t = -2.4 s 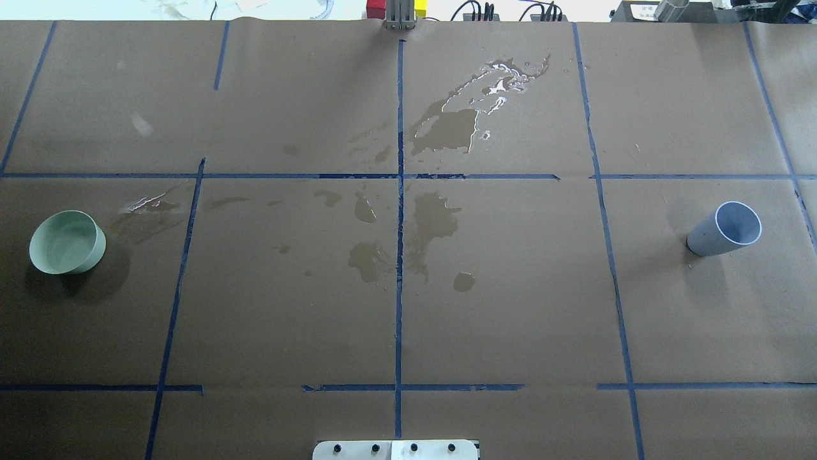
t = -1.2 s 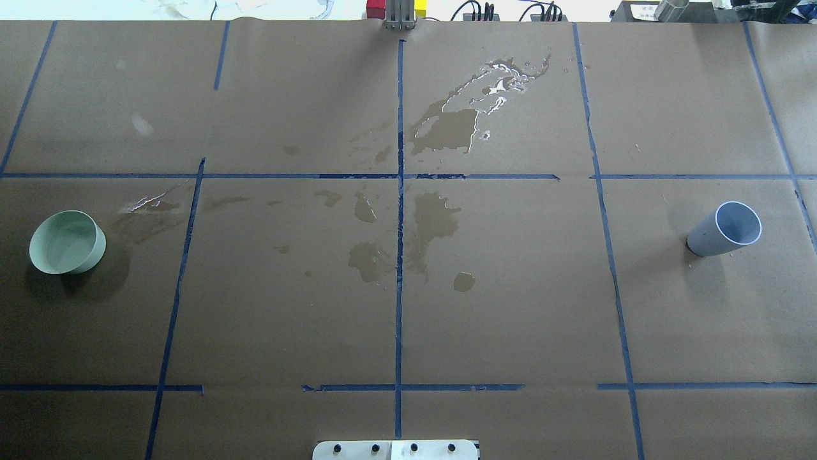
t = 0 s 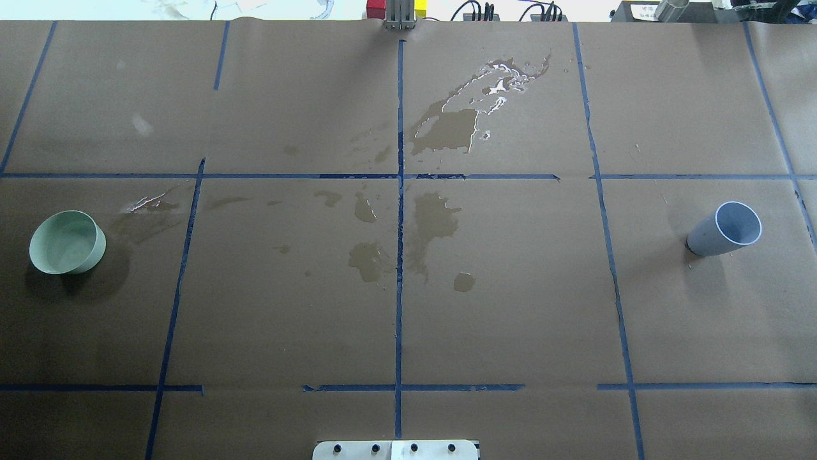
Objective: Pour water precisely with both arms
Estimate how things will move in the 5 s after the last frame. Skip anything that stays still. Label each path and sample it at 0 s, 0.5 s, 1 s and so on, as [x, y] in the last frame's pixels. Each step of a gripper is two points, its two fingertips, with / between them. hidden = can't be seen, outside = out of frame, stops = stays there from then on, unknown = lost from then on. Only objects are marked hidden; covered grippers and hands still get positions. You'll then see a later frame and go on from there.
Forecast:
pale green bowl: [68, 243] [67, 243] [67, 244] [77, 237] [126, 214] [232, 219] [323, 233] [373, 232] [400, 225] stops
robot's left gripper: outside outside/[32, 242] [5, 253]/[49, 251] [35, 251]/[41, 251] [97, 218]/[98, 218] [208, 223]/[209, 222] [299, 237]/[300, 237] [348, 232]/[350, 232] [370, 228]/[371, 228] [372, 229]/[377, 229] [359, 221]/[397, 219]

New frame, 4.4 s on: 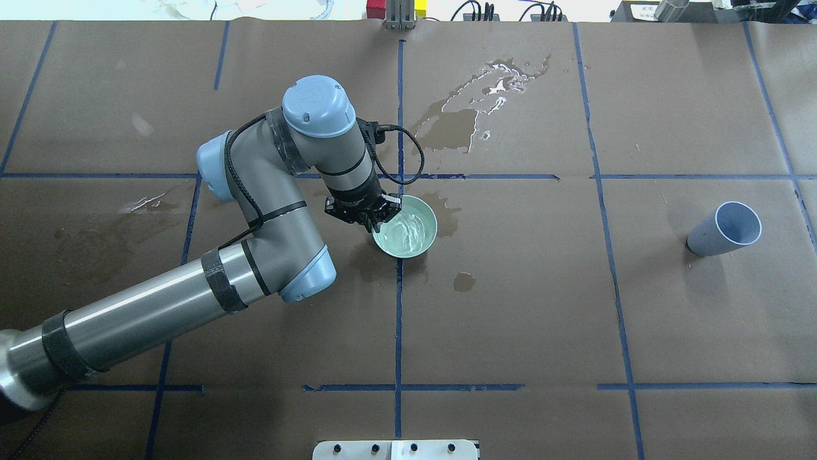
robot's left gripper: [373, 229]/[375, 229] [362, 224]/[393, 222] [346, 224]/[390, 219] [337, 221]/[384, 216] [336, 217]/[384, 212] [338, 216]/[386, 208] [337, 213]/[387, 206] [335, 209]/[384, 201] [325, 212]/[374, 205] stops
robot's right gripper: outside outside [790, 221]/outside [762, 213]/[805, 206] [763, 218]/[805, 213] [753, 225]/[798, 219] [736, 235]/[783, 227] [726, 244]/[775, 240] [721, 253]/[771, 249] [709, 253]/[757, 250] [709, 251]/[757, 248]

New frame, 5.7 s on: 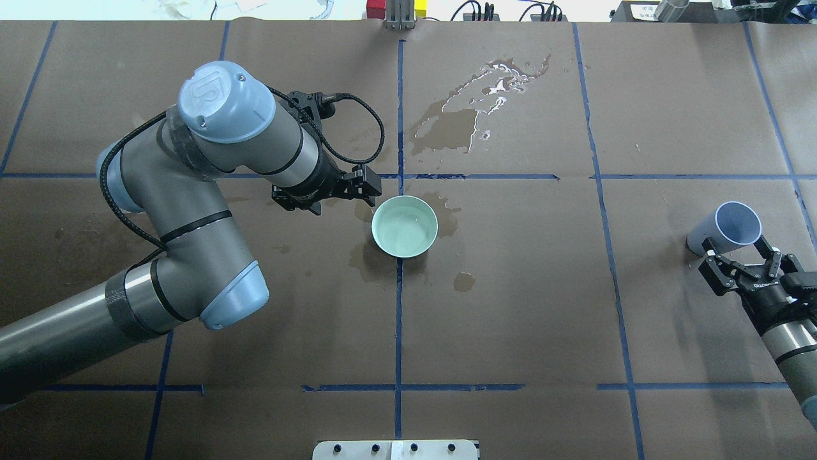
blue cup: [724, 229] [726, 227] [726, 227] [726, 227] [726, 227] [726, 224] [697, 196] [627, 170] [574, 170] [523, 174] [480, 176]
robot's left gripper: [322, 210]/[371, 202] [322, 210]/[371, 202] [322, 209]/[371, 202] [319, 210]/[369, 202] [314, 211]/[364, 203] [309, 212]/[360, 204] [308, 211]/[358, 203] [297, 209]/[348, 201] [289, 202]/[339, 193] [283, 199]/[333, 189] [280, 199]/[330, 189]
robot's right gripper: [707, 240]/[755, 238] [703, 235]/[751, 233] [699, 231]/[747, 230] [696, 230]/[744, 228] [692, 230]/[738, 229] [693, 225]/[732, 223] [665, 203]/[705, 195] [593, 176]/[634, 166] [514, 180]/[555, 168] [483, 188]/[523, 172] [465, 186]/[502, 165]

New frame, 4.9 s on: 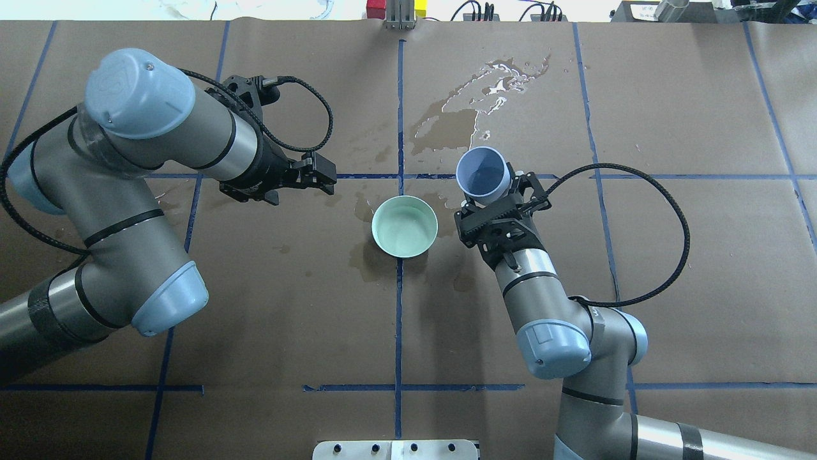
blue cup: [483, 176] [469, 176] [460, 185] [460, 200] [459, 211] [458, 212] [459, 210] [462, 207] stops
robot's right gripper: [470, 187]/[507, 166] [459, 190]/[494, 167] [459, 196]/[486, 170] [455, 213]/[475, 184] [455, 219]/[467, 189] [458, 219]/[465, 188] [461, 217]/[464, 186] [465, 215]/[464, 185] [468, 213]/[464, 183] stops

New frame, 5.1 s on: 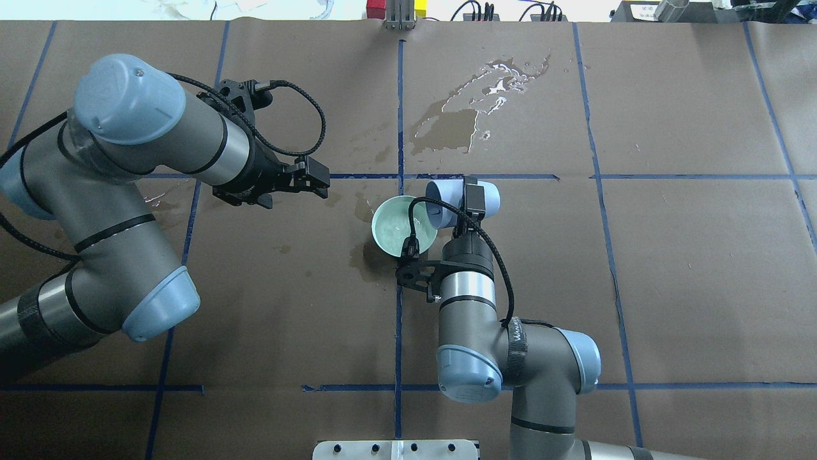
blue cup: [462, 202] [460, 198] [483, 186] [514, 178] [589, 181] [669, 192] [733, 213] [744, 223] [736, 225] [740, 226] [741, 230]
robot's right gripper: [462, 209]/[470, 179] [457, 206]/[481, 179] [471, 199]/[510, 179] [497, 190]/[542, 177] [552, 185]/[600, 176] [634, 197]/[679, 191] [706, 222]/[748, 216] [712, 227]/[752, 220] [701, 228]/[740, 222] [707, 230]/[745, 224] [714, 232]/[753, 227]

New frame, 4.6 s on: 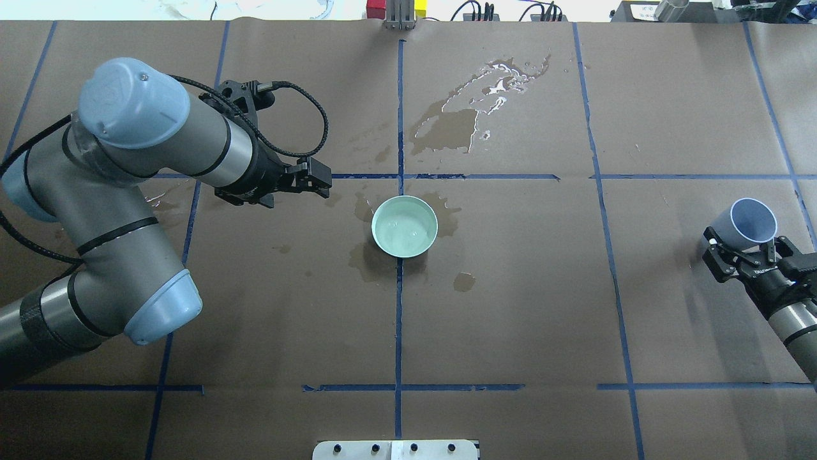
robot's left gripper: [275, 202]/[325, 192] [276, 201]/[326, 191] [276, 202]/[327, 191] [276, 203]/[327, 192] [277, 204]/[327, 193] [282, 206]/[332, 195] [304, 210]/[352, 198] [323, 219]/[370, 208] [341, 234]/[381, 224] [354, 241]/[380, 234] [365, 249]/[386, 244]
robot's right gripper: [708, 230]/[746, 225] [713, 233]/[754, 227] [713, 233]/[758, 227] [719, 227]/[762, 221] [736, 215]/[782, 209] [751, 182]/[798, 176] [773, 122]/outside outside outside outside outside

